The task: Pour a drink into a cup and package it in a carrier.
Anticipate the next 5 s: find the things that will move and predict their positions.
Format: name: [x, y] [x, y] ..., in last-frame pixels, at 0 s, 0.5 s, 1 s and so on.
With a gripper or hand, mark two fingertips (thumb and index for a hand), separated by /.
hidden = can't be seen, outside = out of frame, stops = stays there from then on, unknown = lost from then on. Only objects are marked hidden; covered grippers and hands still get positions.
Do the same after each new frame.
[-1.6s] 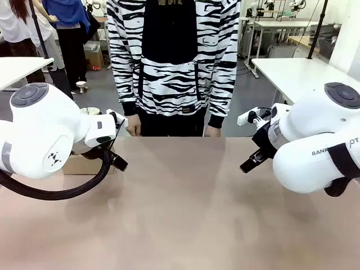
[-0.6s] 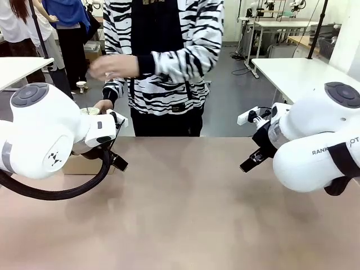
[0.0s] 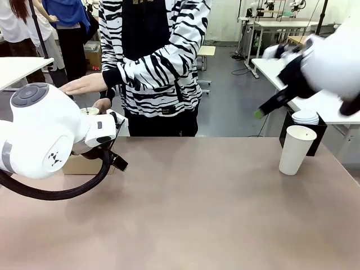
glass French press: [94, 130] [94, 130] [94, 130] [94, 130] [94, 130] [94, 130] [94, 130] [95, 130] [104, 124] [127, 103] [136, 98]
hand on the left: [93, 109]/[97, 115] [93, 109]/[97, 115] [93, 109]/[97, 115] [93, 109]/[97, 115] [93, 109]/[97, 115] [94, 110]/[98, 115] [94, 110]/[98, 116] [95, 110]/[98, 116] [102, 104]/[105, 111] [122, 84]/[124, 92] [129, 77]/[130, 85]
hand on the right: [73, 93]/[58, 90] [76, 97]/[61, 93] [79, 100]/[64, 96] [81, 103]/[66, 99] [83, 105]/[67, 102] [83, 110]/[69, 106] [85, 111]/[71, 108] [87, 112]/[73, 109] [98, 105]/[84, 103] [125, 81]/[112, 80] [137, 73]/[123, 72]
robot's right gripper: [274, 105]/[256, 115] [328, 103]/[325, 113] [329, 110]/[327, 120] [336, 117]/[335, 127] [339, 133]/[341, 143] [317, 145]/[320, 155] [313, 145]/[317, 156] [299, 147]/[302, 158] [292, 147]/[294, 158] [281, 147]/[283, 158] [279, 146]/[281, 155]

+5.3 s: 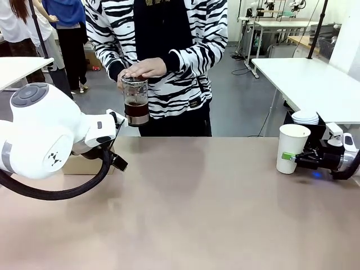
tall white paper cup: [292, 148] [275, 134] [238, 121] [231, 124] stops
glass French press: [136, 101] [138, 99] [144, 92] [163, 90] [181, 89] [202, 93] [208, 96] [211, 98] stops
hand on the left: [127, 78]/[129, 86] [131, 76]/[132, 85] [138, 69]/[138, 78] [154, 67]/[154, 77] [170, 69]/[170, 78] [193, 74]/[192, 84] [209, 73]/[206, 85] [220, 72]/[215, 85] [222, 72]/[217, 85] [224, 71]/[219, 84] [225, 72]/[220, 84]
hand on the right: [137, 75]/[122, 74] [139, 72]/[125, 71] [151, 66]/[137, 62] [173, 64]/[160, 61] [187, 62]/[178, 57] [200, 60]/[209, 66] [210, 67]/[225, 77] [217, 71]/[234, 84] [219, 72]/[235, 85] [220, 73]/[235, 87] [221, 74]/[237, 88]
robot's right gripper: [279, 146]/[281, 155] [263, 130]/[264, 138] [229, 120]/[226, 125] [223, 122]/[219, 128] stops

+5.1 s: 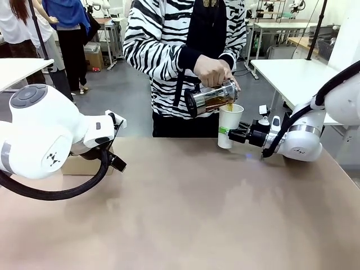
glass French press: [211, 98] [209, 99] [197, 98] [153, 103] [115, 118] [110, 124] [105, 130] stops
hand on the left: [226, 73]/[220, 84] [210, 76]/[207, 88] [187, 78]/[186, 88] [148, 81]/[147, 91] [116, 98]/[117, 106] [112, 104]/[114, 111] [107, 109]/[110, 116] [134, 134]/[130, 138] [143, 138]/[139, 144] [150, 138]/[146, 143] [177, 133]/[174, 138]
hand on the right: [221, 74]/[237, 88] [211, 69]/[226, 80] [194, 65]/[201, 72] [162, 77]/[148, 77] [121, 93]/[106, 94] [117, 99]/[103, 100] [114, 105]/[100, 106] [191, 112]/[193, 118] [220, 112]/[222, 118] [269, 104]/[279, 111] [298, 106]/[305, 112]

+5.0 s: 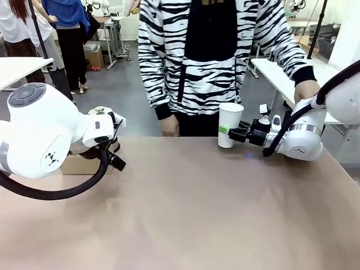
tall white paper cup: [229, 125] [229, 125] [229, 125] [229, 125] [229, 125] [229, 125] [229, 125] [229, 125] [231, 121] [247, 100] [266, 75]
glass French press: [105, 130] [105, 130] [105, 130] [105, 130] [105, 130] [105, 130] [105, 130] [105, 130] [105, 130] [131, 124] [163, 115]
white plastic lid: hidden [269, 73] [254, 87] [235, 104] [232, 107] [232, 107] [232, 107] [232, 107] [234, 102] [250, 76] [271, 45]
hand on the left: [177, 133]/[174, 138] [205, 131]/[208, 143] [215, 128]/[218, 142] [220, 126]/[222, 139] [221, 125]/[223, 140] [201, 123]/[205, 132] [154, 132]/[152, 137] [139, 134]/[135, 138] [110, 113]/[111, 119] [127, 103]/[128, 111] [155, 96]/[156, 106]
hand on the right: [298, 106]/[305, 112] [267, 71]/[279, 83] [244, 80]/[254, 92] [224, 99]/[229, 111] [219, 105]/[226, 115] [234, 92]/[243, 103] [226, 112]/[230, 121] [223, 119]/[225, 126] [219, 128]/[221, 135] [219, 124]/[221, 131] [220, 117]/[222, 124]
robot's right gripper: [223, 123]/[219, 129] [223, 123]/[219, 129] [223, 123]/[219, 129] [223, 124]/[219, 129] [223, 124]/[220, 130] [223, 124]/[220, 129] [223, 124]/[220, 129] [223, 124]/[220, 129] [223, 123]/[220, 128] [240, 85]/[239, 90] [260, 58]/[260, 62]

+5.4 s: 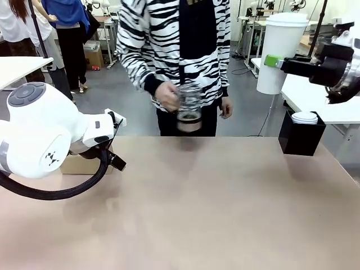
glass French press: [189, 108] [245, 81] hidden hidden hidden hidden hidden hidden hidden hidden hidden
brown cardboard cup carrier: [85, 153] [85, 153] [85, 153] [85, 153] [85, 153] [85, 153] [85, 153] [85, 153] [85, 153] [91, 154] [121, 161]
white lidded cup: hidden hidden hidden [65, 144] [65, 144] [65, 144] [65, 144] [65, 143] [65, 142] [71, 143] [100, 148]
hand on the left: [178, 91]/[178, 102] [235, 69]/[233, 78] [267, 55]/[267, 64] outside outside outside outside outside outside outside outside
hand on the right: [221, 111]/[223, 118] [215, 99]/[215, 104] outside outside outside outside outside outside outside outside outside
robot's left gripper: [123, 169]/[104, 156] [123, 169]/[104, 156] [123, 168]/[104, 156] [113, 144]/[93, 133] [95, 110]/[70, 104] [88, 113]/[61, 110] [79, 121]/[74, 120] [79, 123]/[72, 122] [75, 123]/[75, 123] [74, 119]/[73, 119] [73, 87]/[73, 87]

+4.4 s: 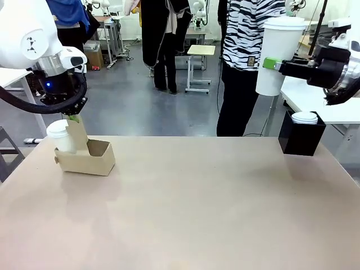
tall white paper cup: [280, 58] [280, 58] [280, 57] [280, 57] [280, 57] [277, 58] [265, 66] [253, 73] [241, 86] [230, 103] [219, 119]
white plastic lid: [285, 24] [285, 23] [285, 23] [285, 22] [285, 22] [283, 24] [269, 32] [256, 40] [243, 54] [232, 72] [221, 90]
brown cardboard cup carrier: [85, 152] [115, 159] [145, 166] [175, 173] [178, 186] [181, 197] stops
white lidded cup: [65, 142] [94, 147] [123, 152] [152, 157] [158, 172] [162, 183] stops
hand on the left: outside outside outside [192, 88]/[189, 93] outside outside outside [152, 133]/[148, 138] [153, 133]/[150, 138] [155, 133]/[152, 138] [157, 133]/[154, 138]
hand on the right: outside outside outside [236, 83]/[236, 88] [229, 93]/[229, 98] [223, 102]/[223, 107] [222, 109]/[222, 114] [221, 116]/[220, 121] [224, 121]/[224, 127] [229, 124]/[230, 130] [235, 127]/[237, 134]
robot's left gripper: [75, 122]/[74, 122] [70, 92]/[69, 92] [114, 93]/[113, 93] [170, 129]/[169, 129] [185, 156]/[184, 156] [189, 164]/[189, 163] [192, 162]/[186, 162] [196, 157]/[179, 155] [178, 125]/[148, 124] [133, 128]/[110, 122] [135, 127]/[112, 121]
robot's right gripper: [263, 59]/[264, 62] [263, 59]/[264, 62] [263, 58]/[264, 62] [263, 58]/[264, 61] [263, 58]/[264, 61] [263, 58]/[264, 61] [263, 58]/[264, 61] [251, 66]/[254, 70] [215, 98]/[224, 102] [207, 114]/[219, 122] [206, 116]/[219, 124]

